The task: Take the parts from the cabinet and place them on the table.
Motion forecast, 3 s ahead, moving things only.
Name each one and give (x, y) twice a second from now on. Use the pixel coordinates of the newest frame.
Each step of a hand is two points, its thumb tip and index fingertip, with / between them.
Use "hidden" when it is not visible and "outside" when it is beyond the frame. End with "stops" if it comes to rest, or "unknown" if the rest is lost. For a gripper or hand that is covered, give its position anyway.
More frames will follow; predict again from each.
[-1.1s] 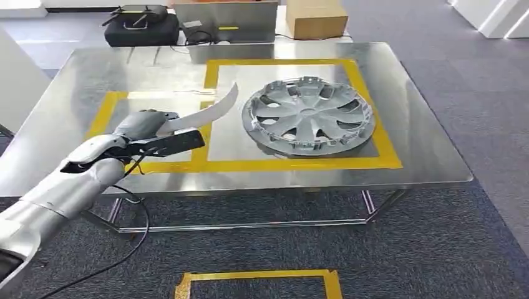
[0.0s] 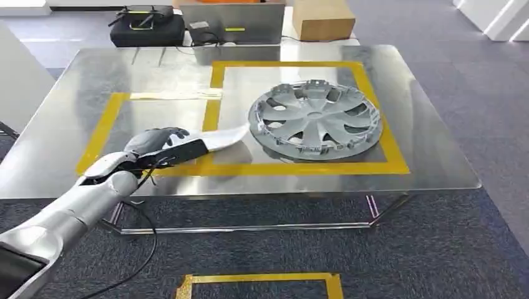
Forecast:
white curved plastic part: (208, 139) (189, 144) (195, 138) (201, 125) (196, 111) (193, 99) (191, 88)
left robot hand: (186, 133)/(187, 143) (198, 126)/(182, 101) (185, 119)/(172, 77) (166, 119)/(160, 75) (155, 123)/(150, 78) (145, 125)/(139, 79) (136, 125)/(131, 75)

